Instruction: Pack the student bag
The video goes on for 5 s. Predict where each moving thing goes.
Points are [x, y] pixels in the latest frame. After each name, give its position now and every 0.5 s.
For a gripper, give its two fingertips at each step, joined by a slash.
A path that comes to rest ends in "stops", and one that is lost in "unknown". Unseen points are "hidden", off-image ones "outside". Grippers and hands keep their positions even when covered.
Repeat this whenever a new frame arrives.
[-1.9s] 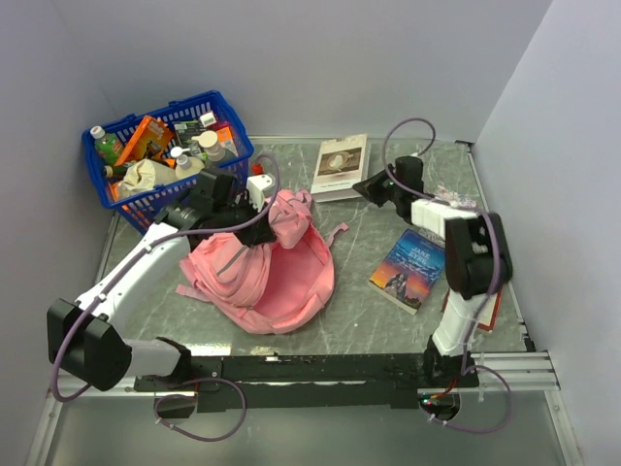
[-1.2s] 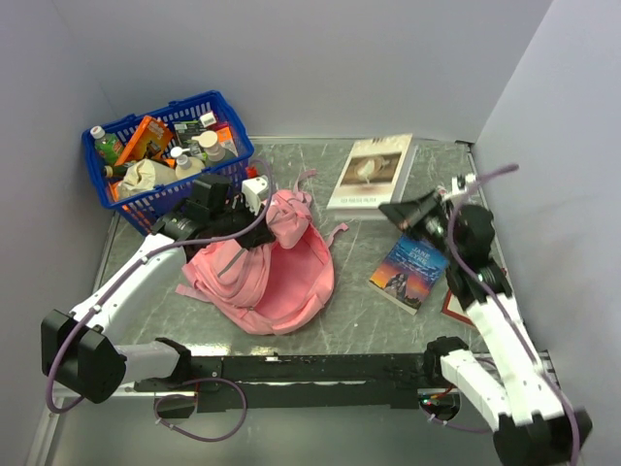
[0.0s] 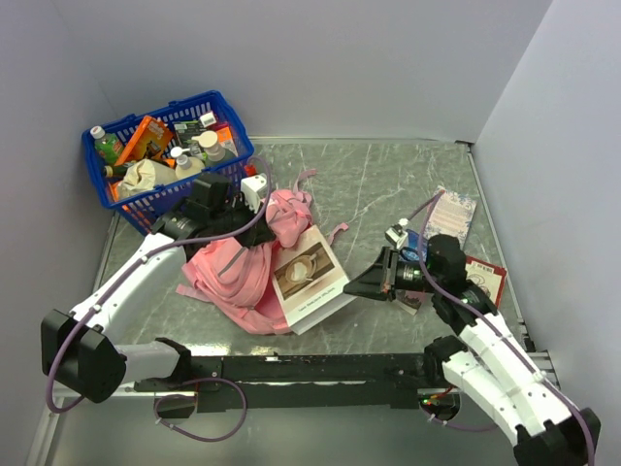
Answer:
white book with coffee cup cover: [310, 279] [286, 269] [284, 270] [282, 271] [274, 273] [278, 276] stops
blue Jane Eyre book: [409, 270] [409, 270] [409, 270] [409, 270] [409, 270] [409, 270] [409, 270] [409, 270] [407, 268] [399, 262] [404, 272]
robot's left gripper: [272, 234]/[273, 235] [270, 232]/[271, 233] [270, 236]/[270, 237] [272, 236]/[273, 237] [274, 242]/[275, 243] [277, 245]/[278, 246] stops
robot's right gripper: [344, 288]/[344, 288] [314, 267]/[314, 267] [297, 251]/[299, 255] [310, 270]/[321, 272] [297, 276]/[297, 277] [316, 256]/[340, 261] [382, 280]/[409, 297] [409, 295]/[432, 317] [412, 290]/[420, 299] [404, 279]/[404, 279] [388, 258]/[388, 258]

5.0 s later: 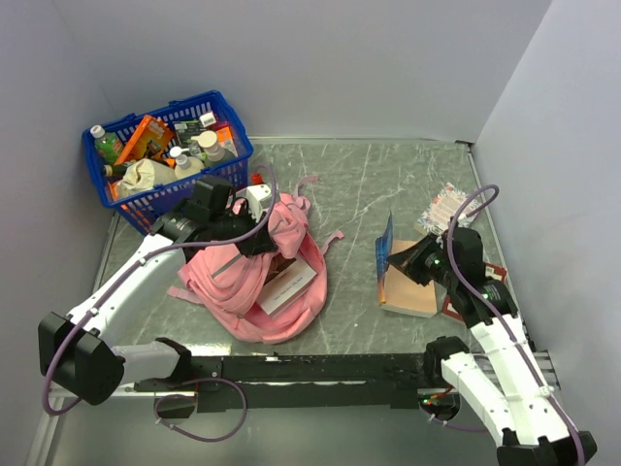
blue Jane Eyre book: [406, 272] [389, 279] [378, 284] [367, 277] [353, 266] [341, 264] [334, 263] [356, 274] [370, 283] [364, 286] [358, 288]
robot's left gripper: [276, 247]/[277, 248] [277, 247]/[277, 248] [277, 247]/[277, 248] [277, 247]/[277, 248] [277, 247]/[277, 248] [276, 248]/[277, 249] [275, 251]/[276, 252] [276, 250]/[277, 251] [276, 250]/[277, 251] [277, 250]/[277, 251] [279, 255]/[284, 262]
robot's right gripper: [388, 258]/[388, 258] [387, 263]/[387, 263] [389, 273]/[413, 290] [391, 288]/[407, 299] [372, 280]/[374, 280] [350, 272]/[358, 275] [351, 269]/[351, 269] [360, 255]/[360, 255] [347, 211]/[347, 211] [352, 248]/[381, 261] [368, 285]/[397, 298]

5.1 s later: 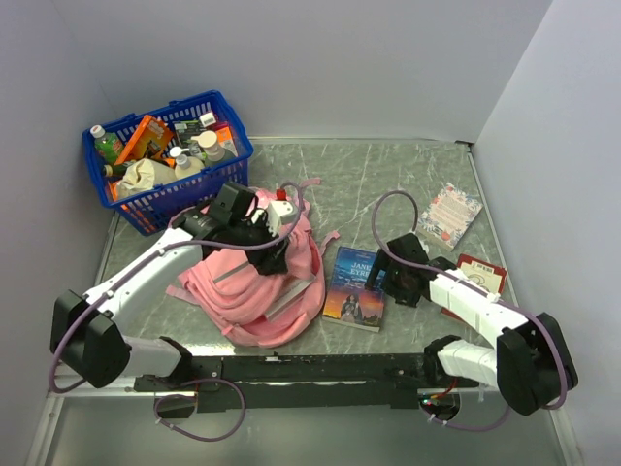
robot's left gripper: [277, 253]/[286, 270] [322, 214]/[331, 248] [327, 256]/[339, 280] [340, 263]/[354, 280] [344, 268]/[353, 277] [343, 266]/[345, 268] [341, 263]/[344, 266] [330, 203]/[340, 234] [295, 265]/[301, 297] [330, 237]/[345, 254] [337, 251]/[353, 262]
robot's right gripper: [368, 286]/[396, 300] [372, 287]/[386, 296] [388, 291]/[393, 296] [384, 293]/[402, 308] [371, 285]/[388, 299] [375, 287]/[383, 292] [372, 285]/[380, 290] [373, 269]/[373, 269] [371, 272]/[384, 281] [373, 280]/[396, 297] [368, 283]/[389, 298]

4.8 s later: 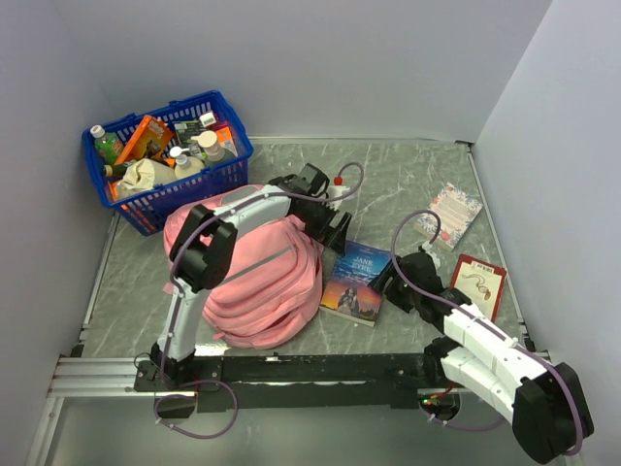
blue Jane Eyre book: [357, 282] [355, 281] [356, 278] [357, 278] [359, 277] [360, 276] [362, 279] [371, 302] [366, 306] stops
robot's left gripper: [328, 245]/[345, 256] [338, 255]/[355, 265] [339, 251]/[350, 259] [347, 248]/[356, 255] [353, 249]/[358, 255] [365, 249]/[367, 253] [381, 259]/[382, 270] [382, 288]/[379, 297] [377, 293]/[375, 300] [368, 302]/[368, 308] [365, 305]/[366, 309]
robot's right gripper: [370, 284]/[389, 296] [370, 285]/[379, 291] [372, 284]/[377, 287] [373, 287]/[378, 289] [371, 289]/[375, 292] [370, 287]/[375, 290] [371, 287]/[375, 290] [372, 285]/[383, 294] [376, 290]/[391, 301] [380, 284]/[396, 298] [378, 276]/[391, 292]

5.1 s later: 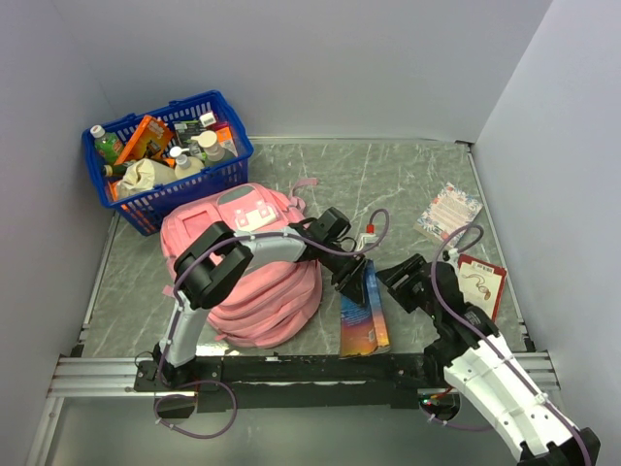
white book with coffee cup cover: hidden hidden hidden hidden hidden hidden hidden [287, 272] [281, 277] [279, 282] [278, 282]
blue Jane Eyre book: [364, 310] [366, 310] [364, 309] [364, 309] [367, 311] [368, 309] [369, 306] [355, 298] [346, 293] [337, 299] [317, 290]
robot's left gripper: [363, 304]/[365, 309] [363, 303]/[365, 307] [359, 290]/[361, 294] [355, 243]/[360, 252] [311, 242]/[317, 263] [276, 288]/[279, 322] [277, 286]/[278, 292] [282, 262]/[282, 262] [265, 246]/[265, 246] [269, 249]/[269, 249] [274, 251]/[274, 251]
robot's right gripper: [376, 274]/[388, 290] [364, 273]/[376, 289] [363, 288]/[376, 296] [364, 300]/[383, 308] [372, 309]/[380, 312] [371, 306]/[379, 309] [371, 302]/[379, 305] [358, 294]/[364, 297] [354, 288]/[358, 290] [342, 298]/[345, 301] [323, 280]/[326, 284]

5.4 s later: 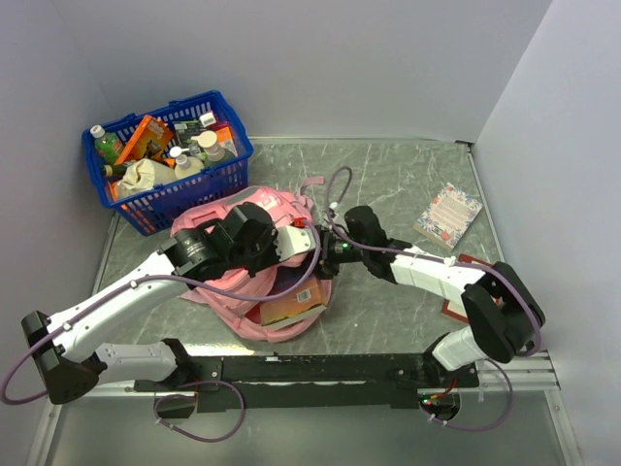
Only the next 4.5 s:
blue Jane Eyre book: [290, 284] [302, 286] [302, 286] [294, 288] [288, 289] [288, 289] [286, 289] [277, 285] [271, 280] [270, 281]
robot's right gripper: [288, 268]/[296, 275] [306, 264]/[329, 267] [332, 266]/[332, 266] [310, 259]/[310, 259] [323, 249]/[323, 249] [343, 298]/[343, 298] [327, 304]/[327, 304] [312, 296]/[312, 296] [300, 289]/[300, 289] [300, 284]/[300, 284]

